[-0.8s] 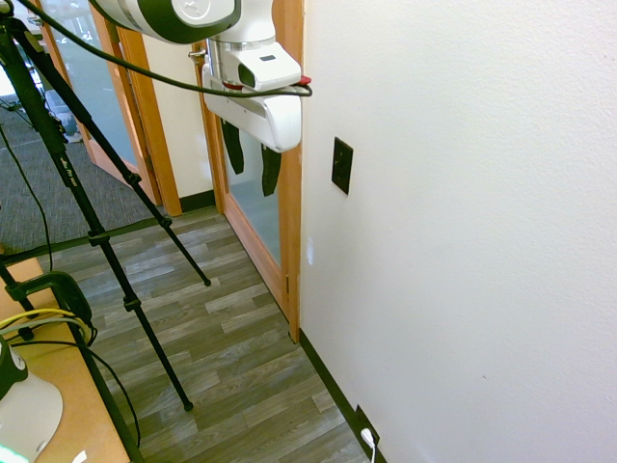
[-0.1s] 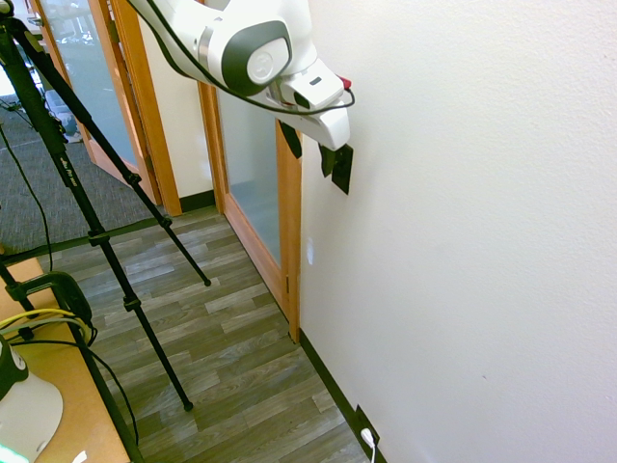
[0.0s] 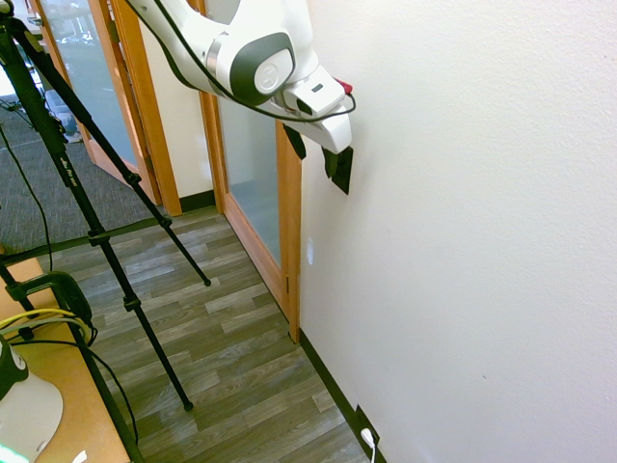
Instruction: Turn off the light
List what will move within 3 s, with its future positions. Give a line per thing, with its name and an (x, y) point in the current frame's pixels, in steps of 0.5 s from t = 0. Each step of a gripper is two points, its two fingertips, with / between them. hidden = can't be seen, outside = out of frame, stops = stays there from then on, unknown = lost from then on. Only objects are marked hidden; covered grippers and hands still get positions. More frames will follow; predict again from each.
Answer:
gripper: (331, 172)/(306, 157) (343, 171)/(320, 155) (343, 163)/(328, 152) (342, 165)/(335, 159) (338, 163)/(337, 163) (337, 168)/(337, 168) (336, 170)/(329, 164)

